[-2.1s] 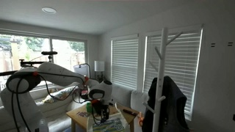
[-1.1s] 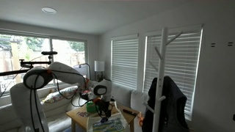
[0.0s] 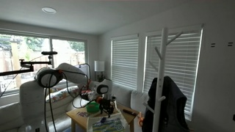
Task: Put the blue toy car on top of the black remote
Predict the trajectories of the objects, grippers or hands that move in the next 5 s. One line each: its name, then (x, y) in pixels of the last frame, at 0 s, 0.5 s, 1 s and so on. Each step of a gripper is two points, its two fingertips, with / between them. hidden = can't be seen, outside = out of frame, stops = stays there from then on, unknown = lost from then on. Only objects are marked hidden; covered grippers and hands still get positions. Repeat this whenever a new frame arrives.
blue toy car: (104, 120) (104, 120) (104, 120) (104, 120) (104, 120) (104, 120) (104, 120) (104, 120) (107, 116) (115, 111) (119, 108)
gripper: (109, 117)/(102, 114) (109, 117)/(102, 114) (109, 117)/(102, 114) (107, 120)/(99, 117) (106, 119)/(98, 116) (106, 119)/(98, 117) (107, 120)/(101, 119) (107, 120)/(104, 119) (108, 117)/(105, 117) (117, 108)/(114, 108) (121, 108)/(118, 109)

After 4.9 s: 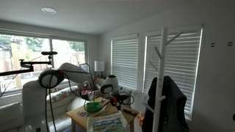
blue toy car: (119, 108) (120, 109) (121, 106) (122, 105) (123, 104) (124, 107) (125, 109) stops
gripper: (120, 107)/(117, 108) (122, 108)/(119, 110) (123, 106)/(120, 108) (124, 105)/(122, 106) (125, 102)/(123, 104) (126, 106)/(124, 108) (128, 108)/(126, 110) (127, 106)/(125, 108) (127, 108)/(126, 110) stops

